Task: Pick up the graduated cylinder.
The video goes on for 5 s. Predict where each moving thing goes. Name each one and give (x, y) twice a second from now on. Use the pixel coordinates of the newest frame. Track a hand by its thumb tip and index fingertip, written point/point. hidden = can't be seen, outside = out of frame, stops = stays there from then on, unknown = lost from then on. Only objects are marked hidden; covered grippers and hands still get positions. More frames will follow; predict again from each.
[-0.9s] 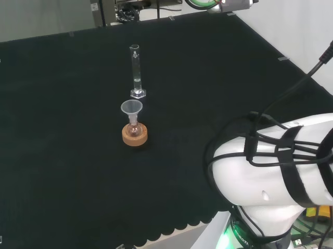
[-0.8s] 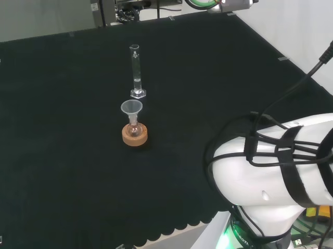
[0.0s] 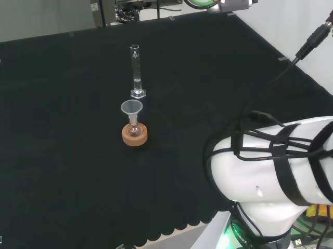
robot hand: outside outside (167, 10)/(173, 1) (162, 24)/(168, 11) (156, 43)/(161, 28) (152, 57)/(155, 38) (149, 61)/(149, 41) (144, 64)/(141, 45) (140, 67)/(133, 49) (138, 69)/(133, 52) (137, 72)/(133, 55)

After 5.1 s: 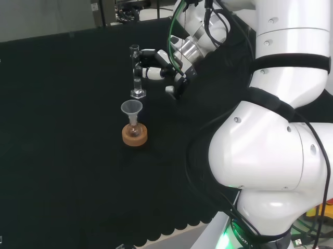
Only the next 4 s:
glass graduated cylinder: (137, 72) (137, 72) (137, 72) (136, 72) (136, 72) (136, 72) (139, 71) (142, 68) (146, 66)
robot hand: (136, 72)/(133, 56) (135, 72)/(132, 54) (133, 73)/(130, 55) (132, 73)/(128, 57) (132, 73)/(128, 57) (132, 73)/(127, 59) (133, 71)/(129, 59) (135, 69)/(133, 56) (138, 66)/(137, 54)

